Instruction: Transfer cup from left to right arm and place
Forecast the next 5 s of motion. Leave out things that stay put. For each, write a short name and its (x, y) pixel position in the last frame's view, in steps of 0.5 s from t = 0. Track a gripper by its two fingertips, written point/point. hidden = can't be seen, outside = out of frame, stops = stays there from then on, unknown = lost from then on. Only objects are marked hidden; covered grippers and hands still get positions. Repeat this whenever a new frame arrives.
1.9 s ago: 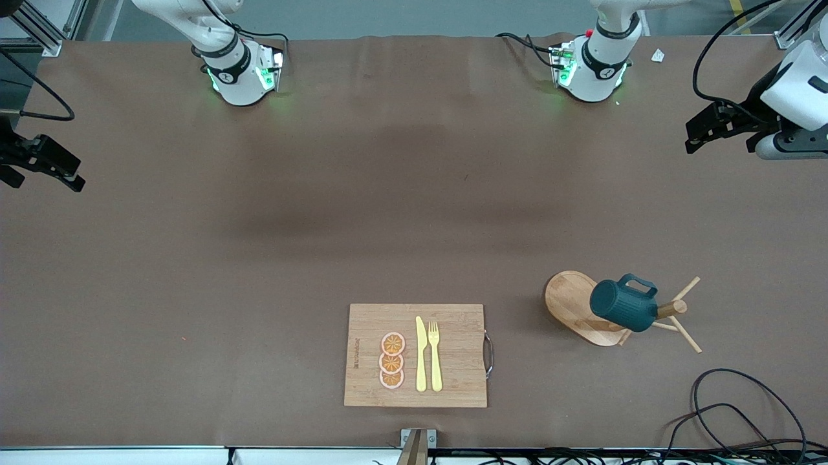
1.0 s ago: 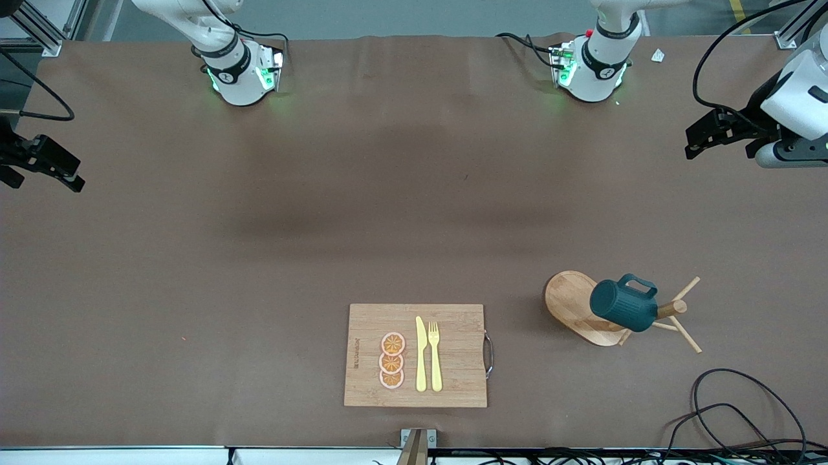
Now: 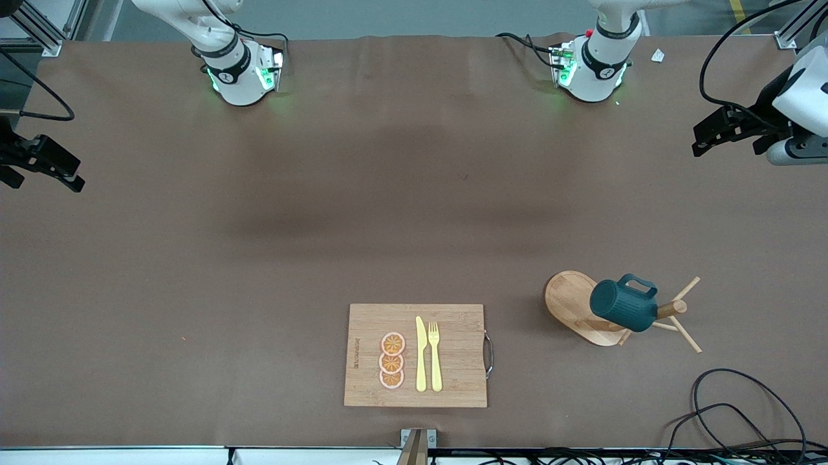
robot's left gripper: (697, 152)/(752, 150) (697, 151)/(753, 149) (695, 157)/(750, 155) (686, 177)/(737, 173) (662, 239)/(687, 214) (662, 275)/(677, 241) (679, 287)/(684, 248) (663, 313)/(657, 272) (659, 314)/(647, 272) (644, 315)/(634, 274) (636, 319)/(627, 281)

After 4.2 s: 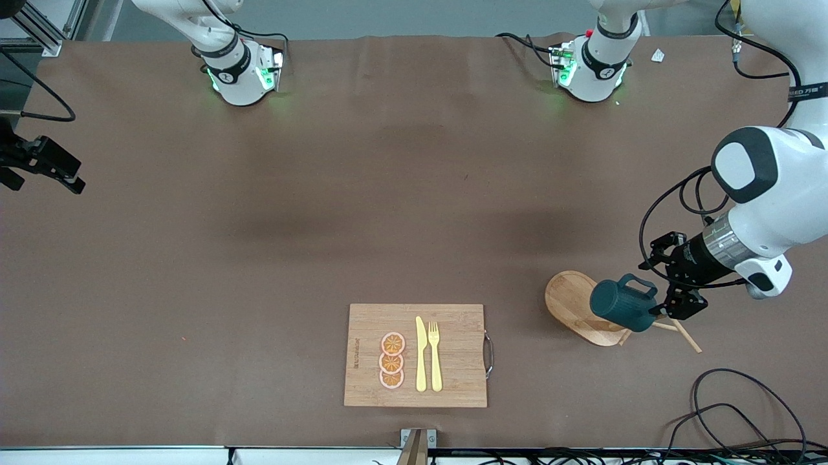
dark teal mug: (624, 304) (624, 304) (624, 304) (624, 304) (609, 300) (559, 287) (500, 271) (442, 255) (422, 248) (405, 242) (390, 236)
robot's left gripper: (653, 312)/(643, 270) (640, 318)/(631, 278) (633, 319)/(625, 281) (630, 320)/(623, 286) (620, 324)/(614, 289) (570, 288)/(581, 256) (474, 261)/(505, 242) (421, 257)/(454, 246) (389, 255)/(421, 249) (367, 242)/(397, 238) (377, 242)/(407, 234)

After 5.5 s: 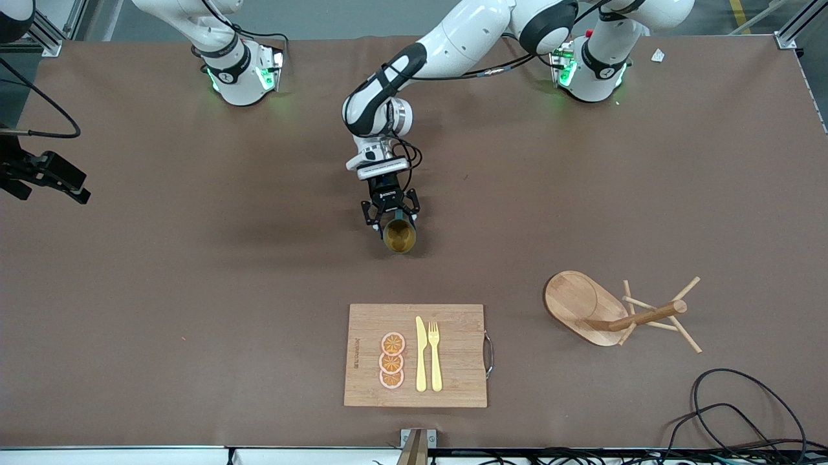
robot's left gripper: (385, 238)/(413, 230) (376, 226)/(408, 218) (356, 178)/(387, 165) (347, 136)/(384, 120) (416, 157)/(457, 134) (538, 219)/(584, 192) (604, 242)/(651, 217) (696, 228)/(750, 211) (709, 183)/(768, 177) (693, 147)/(750, 144) (689, 139)/(745, 137)
robot's right gripper: (30, 195)/(85, 199) (30, 195)/(85, 199) (30, 194)/(85, 198) (87, 185)/(141, 186) (175, 203)/(222, 208) (293, 209)/(332, 221) (377, 219)/(411, 235) (391, 224)/(423, 238) (398, 233)/(416, 241) (398, 241)/(400, 242) (309, 266)/(311, 266)

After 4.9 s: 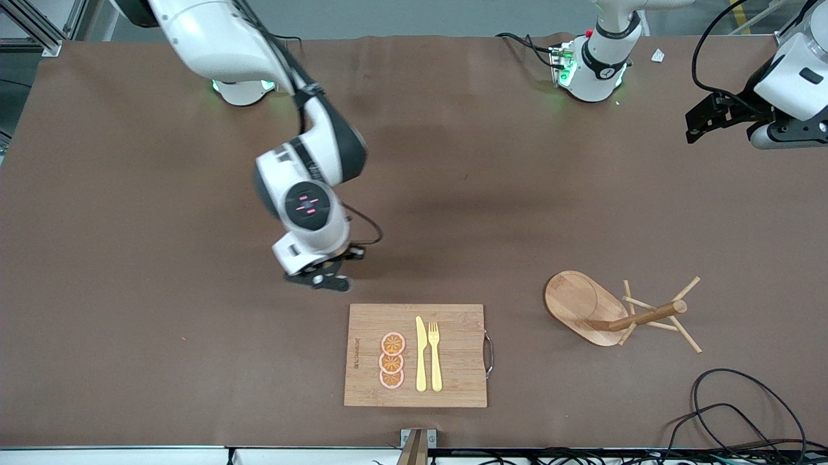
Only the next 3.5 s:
dark teal mug: hidden (202, 300) (162, 317) stops
robot's right gripper: (335, 256)/(337, 257) (208, 299)/(209, 299) (166, 312)/(167, 312) (167, 315)/(179, 310) (96, 315)/(141, 302) (32, 249)/(86, 243) (5, 189)/(61, 193) (1, 186)/(58, 190)

